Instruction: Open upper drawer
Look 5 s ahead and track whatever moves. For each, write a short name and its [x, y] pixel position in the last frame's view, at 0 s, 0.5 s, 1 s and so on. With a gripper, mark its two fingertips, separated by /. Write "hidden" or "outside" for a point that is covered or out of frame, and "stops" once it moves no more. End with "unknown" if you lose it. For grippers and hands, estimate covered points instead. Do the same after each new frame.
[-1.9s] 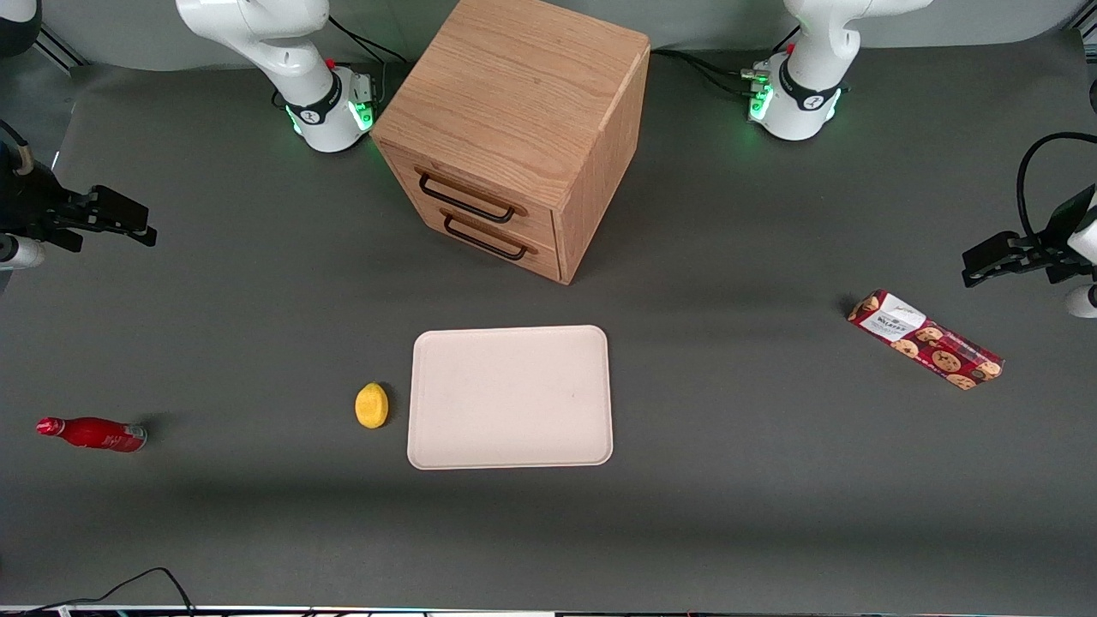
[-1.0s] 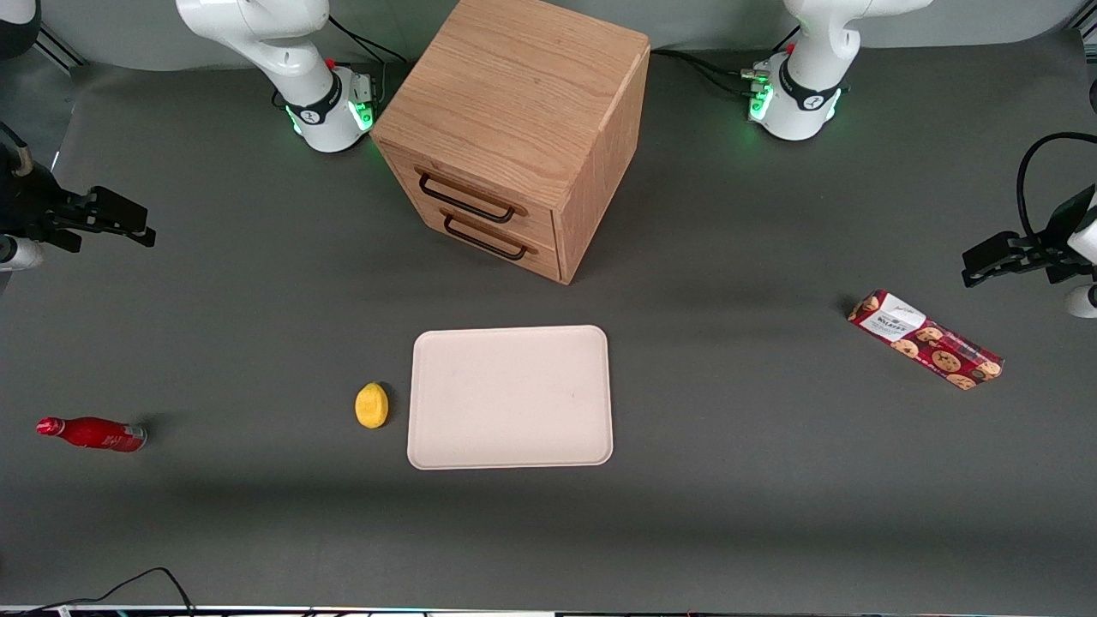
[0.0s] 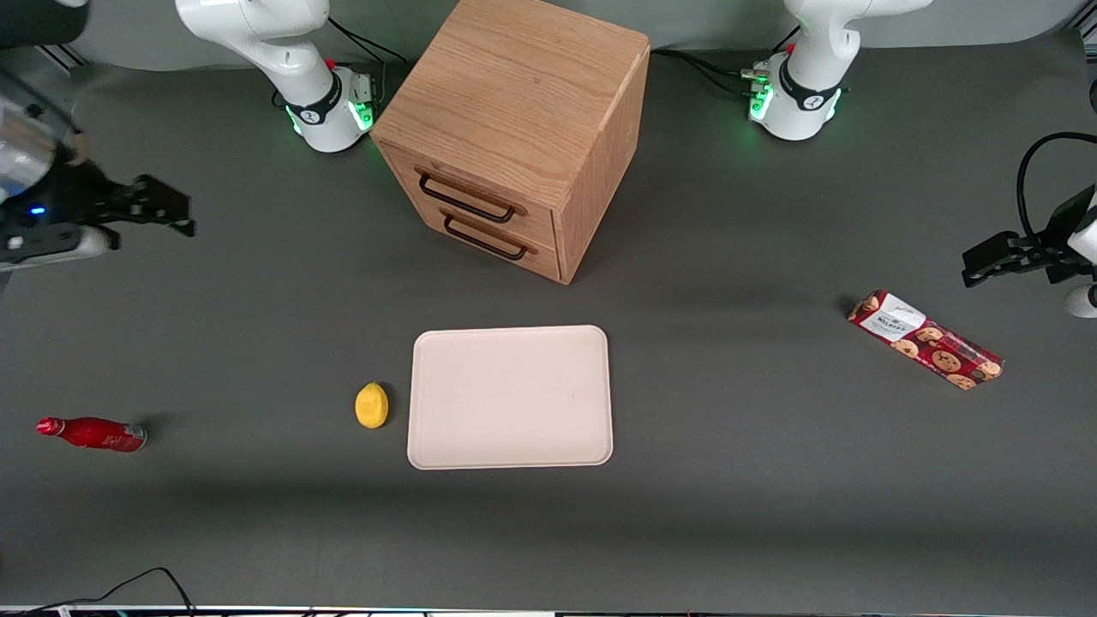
gripper: [120, 243]/[189, 232] [243, 213]/[307, 185] [354, 183]/[407, 144] [384, 194]/[431, 153] [402, 206]/[444, 163] [410, 234]/[448, 194] [422, 244]/[455, 203] [434, 243]/[466, 203] [439, 243]/[471, 203] stops

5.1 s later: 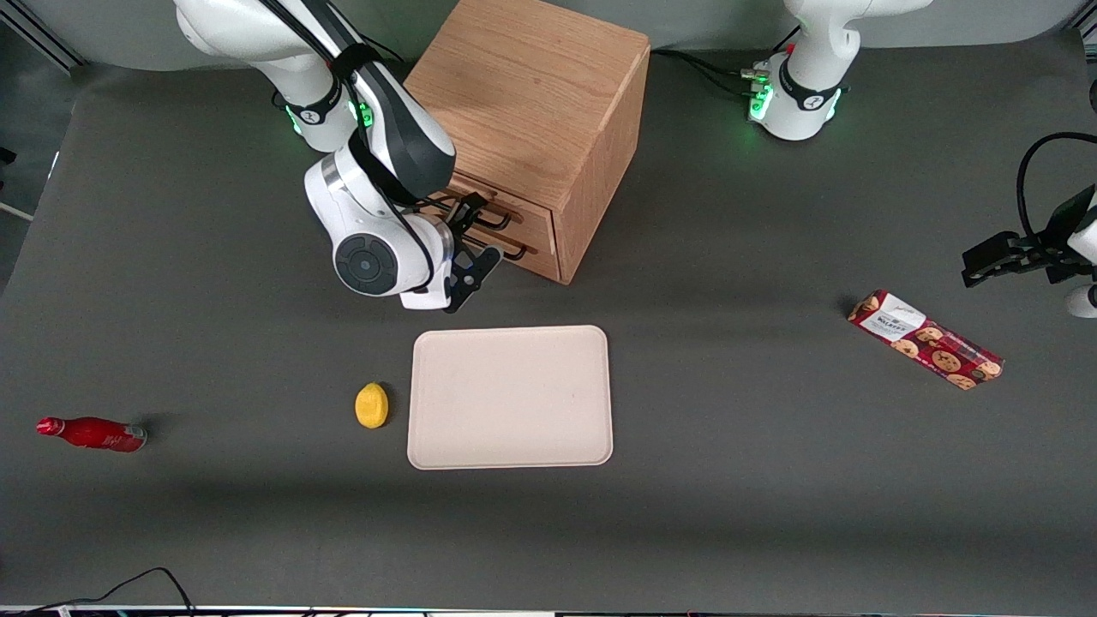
upper wooden drawer with black handle: [502, 135] [496, 147] [486, 164] [477, 182] [469, 197] [462, 210] [455, 223] [450, 233] [445, 241] [441, 250] [439, 254]
gripper: [446, 250]/[477, 212] [441, 259]/[472, 221] [427, 279]/[458, 240] [417, 302]/[447, 262] [410, 315]/[440, 274] [400, 330]/[430, 288] [390, 345]/[419, 303] [382, 361]/[409, 317] [369, 373]/[395, 329] [363, 378]/[388, 333] [358, 384]/[383, 337]

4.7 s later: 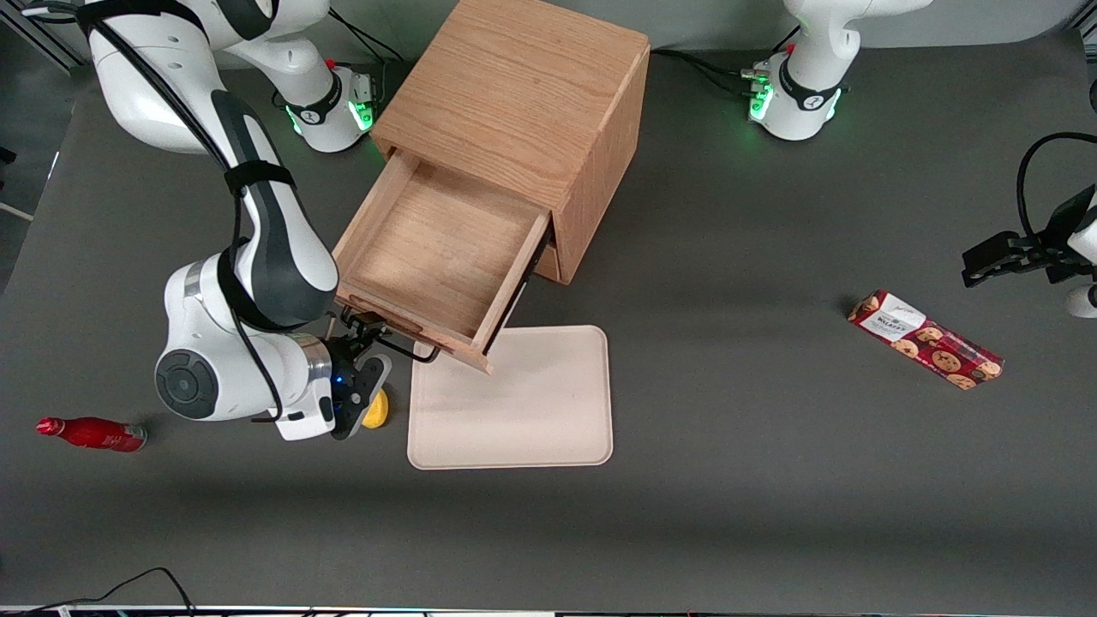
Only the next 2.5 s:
gripper: [361, 380]/[386, 334] [357, 387]/[382, 340] [349, 381]/[376, 327] [276, 311]/[329, 267] [189, 255]/[255, 236] [136, 249]/[201, 240]

